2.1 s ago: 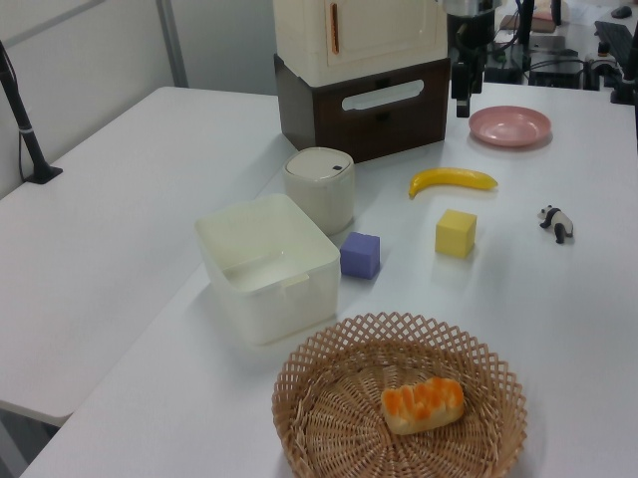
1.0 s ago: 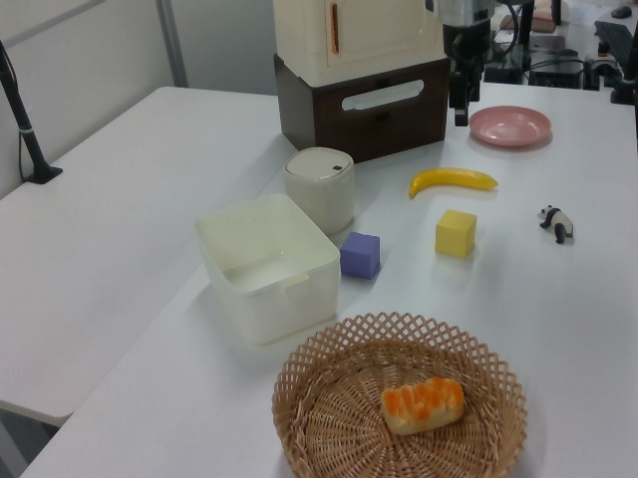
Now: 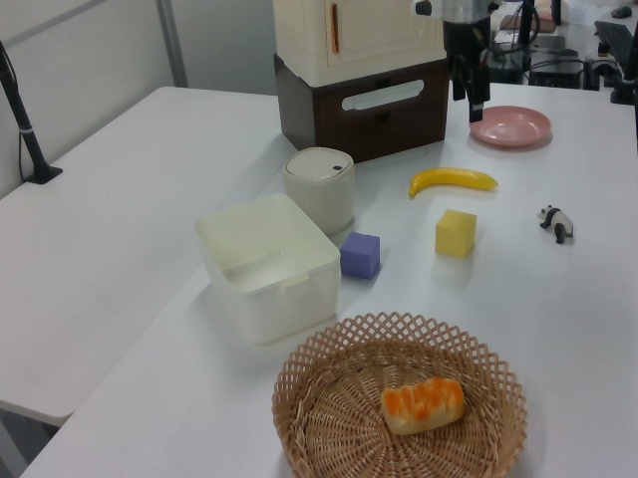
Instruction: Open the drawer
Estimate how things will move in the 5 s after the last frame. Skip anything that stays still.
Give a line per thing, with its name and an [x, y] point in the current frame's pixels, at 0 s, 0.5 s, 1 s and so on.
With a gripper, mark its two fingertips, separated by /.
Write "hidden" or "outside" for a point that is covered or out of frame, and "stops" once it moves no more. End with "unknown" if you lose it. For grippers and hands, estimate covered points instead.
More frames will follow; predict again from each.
gripper: [460, 100]/[475, 120] [436, 99]/[454, 122] [406, 87]/[421, 116] [394, 79]/[407, 112] [387, 90]/[396, 122] [389, 90]/[396, 120] [390, 97]/[394, 112] [389, 96]/[392, 107] [389, 96]/[391, 104] [389, 94]/[391, 102] [388, 86]/[390, 93]

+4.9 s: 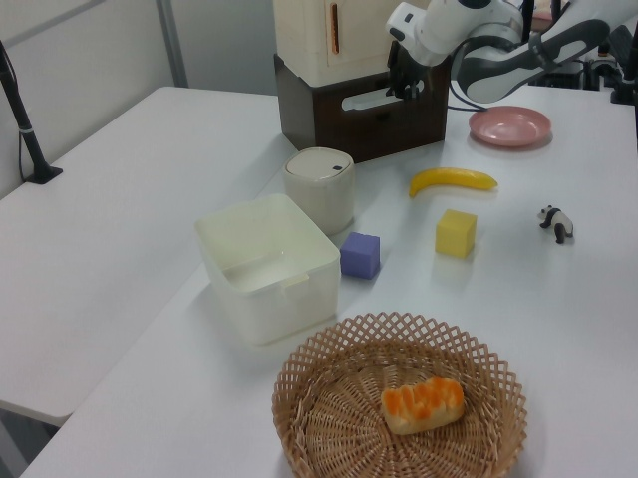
brown drawer with white handle: [373, 88] [373, 88] [373, 88] [373, 88] [373, 88] [373, 88] [373, 88] [376, 89] [381, 93] [389, 99] [393, 102]
gripper: [387, 85]/[389, 93] [392, 91]/[394, 99] [392, 83]/[397, 103] [388, 93]/[394, 114] [385, 90]/[389, 106] [386, 98]/[388, 105] [386, 98]/[388, 104] [390, 100]/[392, 106] [396, 106]/[399, 112] [405, 111]/[407, 117] [412, 113]/[414, 120]

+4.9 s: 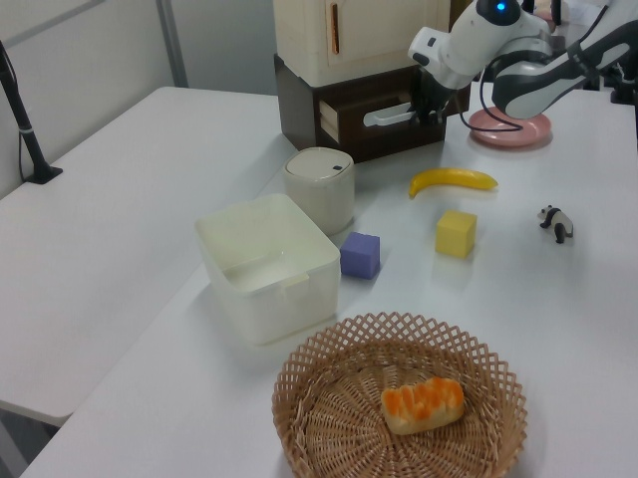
gripper: [410, 113]/[412, 120] [415, 118]/[417, 124] [417, 120]/[419, 126] [417, 115]/[423, 131] [415, 109]/[422, 136] [415, 107]/[422, 135] [416, 99]/[414, 135] [426, 98]/[411, 126] [444, 112]/[430, 138] [456, 98]/[446, 119] [458, 94]/[447, 115]

